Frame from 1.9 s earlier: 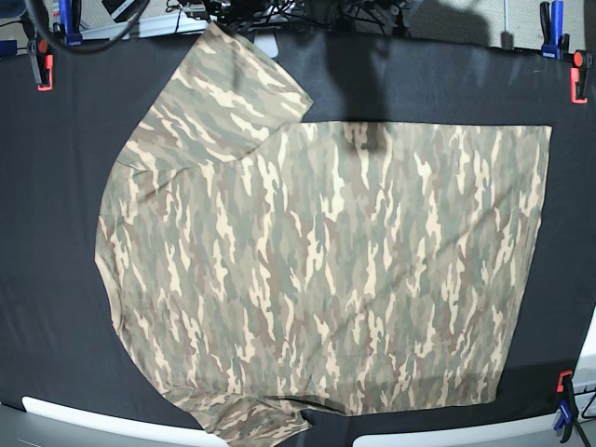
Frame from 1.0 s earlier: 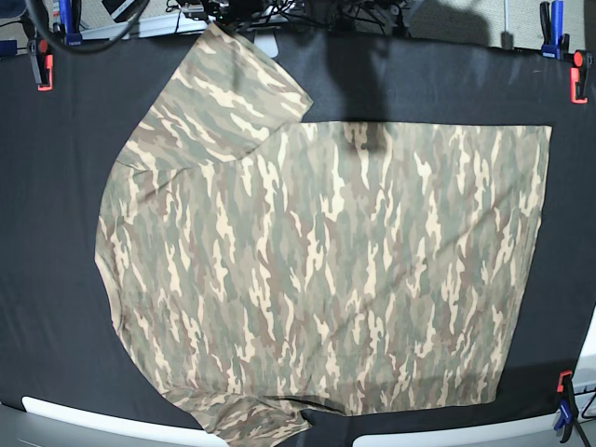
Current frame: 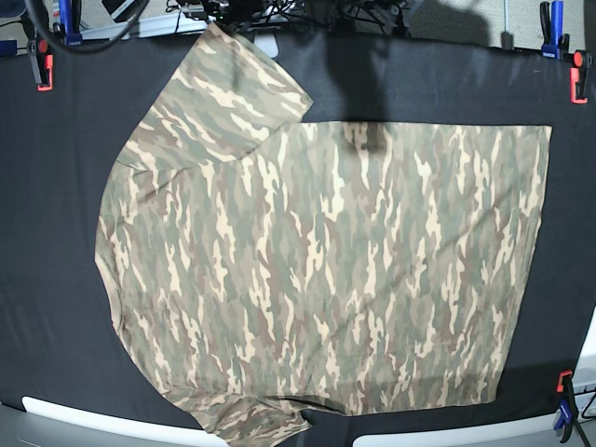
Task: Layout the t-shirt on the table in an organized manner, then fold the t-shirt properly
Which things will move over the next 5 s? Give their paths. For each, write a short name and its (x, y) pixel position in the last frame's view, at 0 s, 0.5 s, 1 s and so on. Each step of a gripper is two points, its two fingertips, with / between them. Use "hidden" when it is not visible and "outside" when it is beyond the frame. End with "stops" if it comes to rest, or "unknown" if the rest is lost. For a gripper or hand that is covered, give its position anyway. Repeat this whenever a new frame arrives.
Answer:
robot's left gripper: (379, 9)/(369, 9) (379, 9)/(369, 8) (378, 0)/outside outside outside (482, 47)/(471, 39) (514, 96)/(501, 76) (519, 128)/(510, 108) (525, 146)/(517, 127) (523, 132)/(522, 127) (523, 129)/(523, 128)
robot's right gripper: (248, 29)/(240, 29) (243, 27)/(236, 27) (223, 4)/(216, 4) outside outside (169, 46)/(159, 53) (147, 73)/(123, 95) (134, 107)/(111, 132) (130, 116)/(108, 141) (129, 113)/(107, 139) (134, 102)/(119, 129)

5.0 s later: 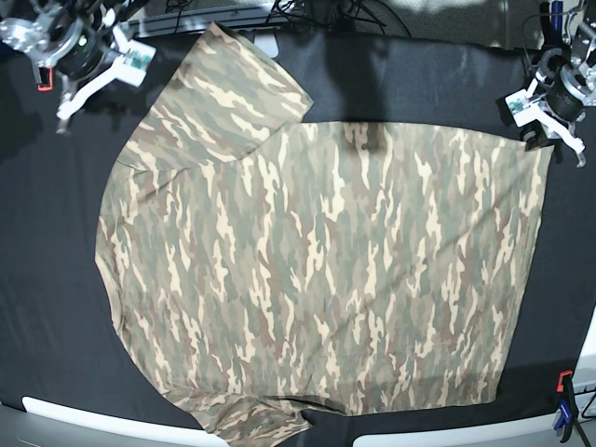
camouflage t-shirt: (305, 255) (305, 256) (305, 256) (305, 257) (306, 254) (306, 229) (307, 206) (302, 219) stops
robot's left gripper: (523, 129)/(523, 128) (524, 130)/(524, 129) (525, 130)/(525, 129) (525, 130)/(525, 129) (519, 118)/(518, 118) (520, 81)/(520, 80) (540, 66)/(540, 66) (558, 163)/(557, 163) (554, 169)/(553, 169) stops
robot's right gripper: (134, 99)/(121, 126) (167, 103)/(161, 129) (171, 126)/(165, 148) (173, 144)/(170, 151) (150, 138)/(150, 138) (122, 96)/(121, 97) (82, 100)/(81, 101) (58, 194)/(57, 194) (93, 177)/(92, 178) (154, 99)/(138, 120) (178, 107)/(165, 128)

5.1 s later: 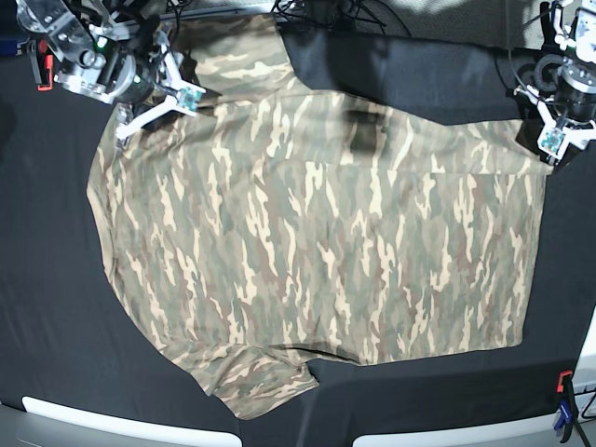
camouflage t-shirt: (300, 222) (301, 223) (303, 234) (307, 246) (308, 255) (307, 261) (306, 266) (308, 264) stops
robot's left gripper: (554, 170)/(553, 170) (554, 170)/(553, 169) (554, 169)/(554, 169) (554, 170)/(553, 169) (546, 198)/(545, 197) (541, 220)/(540, 220) (540, 227)/(539, 227) (550, 241)/(542, 238) (572, 236)/(552, 227) (539, 163)/(527, 144) (545, 157)/(535, 139)
robot's right gripper: (178, 109)/(166, 131) (178, 123)/(171, 138) (171, 122)/(170, 124) (128, 192)/(127, 193) (124, 235)/(123, 236) (121, 238)/(119, 239) (117, 252)/(116, 253) (132, 243)/(116, 256) (137, 248)/(118, 265) (152, 214)/(133, 232) (150, 215)/(132, 233)

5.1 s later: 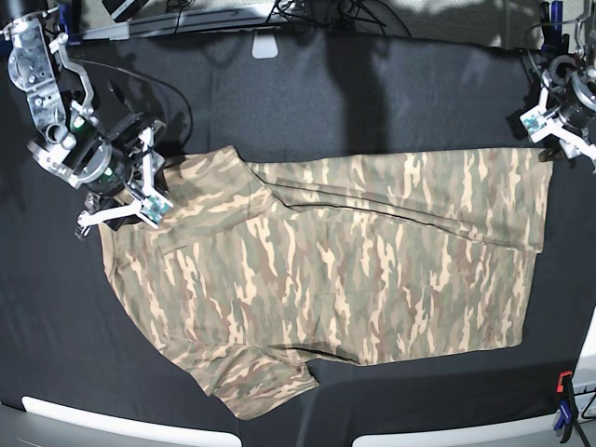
camouflage t-shirt: (312, 262) (312, 262) (312, 262) (312, 263) (310, 261) (296, 229) (290, 200) (296, 185) (302, 170) stops
robot's left gripper: (544, 160)/(534, 142) (539, 167)/(533, 157) (534, 162)/(533, 160) (535, 162)/(534, 160) (531, 165)/(530, 164) (534, 132)/(533, 130) (534, 87)/(533, 85) (567, 99)/(550, 77) outside (587, 243)/(565, 244) (543, 262)/(523, 265)
robot's right gripper: (151, 215)/(132, 233) (150, 215)/(131, 233) (147, 179)/(128, 201) (135, 168)/(118, 189) (120, 186)/(119, 186) (89, 145)/(88, 146) (71, 93)/(70, 94) (70, 79)/(55, 95) (81, 154)/(62, 167) (73, 232)/(55, 238) (63, 251)/(47, 255)

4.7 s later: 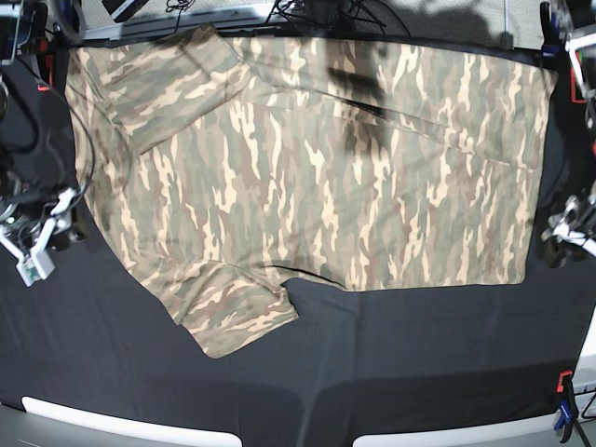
camouflage t-shirt: (302, 170) (302, 170) (302, 170) (301, 170) (301, 170) (301, 170) (301, 170) (300, 170) (302, 172) (304, 155) (303, 131)
robot's left gripper: (568, 261)/(548, 265) (540, 263)/(520, 266) (521, 261)/(500, 262) (492, 259)/(488, 260) (490, 260)/(489, 260) (490, 260)/(489, 260) (490, 260)/(489, 260) (485, 263)/(485, 263) (507, 276)/(507, 276) (539, 255)/(539, 255) (545, 196)/(545, 197)
robot's right gripper: (66, 245)/(50, 250) (64, 251)/(47, 254) (70, 250)/(54, 254) (70, 253)/(54, 256) (104, 296)/(80, 299) (109, 271)/(86, 273) (132, 262)/(112, 266) (126, 261)/(125, 261) (107, 257)/(106, 258) (79, 242)/(78, 242) (51, 187)/(51, 187)

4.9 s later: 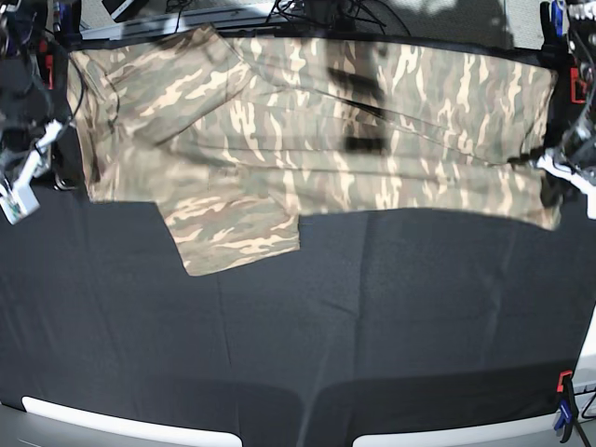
camouflage t-shirt: (304, 131) (302, 130) (302, 129) (302, 129) (302, 129) (301, 129) (303, 129) (309, 131) (314, 132) stops
robot's left gripper: (546, 205)/(546, 205) (544, 188)/(544, 188) (544, 188)/(544, 188) (544, 188)/(544, 188) (544, 188)/(544, 188) (545, 190)/(544, 190) (550, 190)/(549, 190) (560, 219)/(559, 219) (539, 244)/(538, 244) (527, 250)/(526, 250) (526, 247)/(525, 247)
robot's right gripper: (59, 192)/(58, 193) (88, 191)/(65, 201) (152, 188)/(129, 199) (171, 172)/(149, 181) (173, 168)/(150, 176) (164, 170)/(164, 170) (123, 196)/(123, 196) (106, 175)/(105, 175) (99, 215)/(99, 215) (124, 219)/(117, 223) (148, 145)/(127, 157)

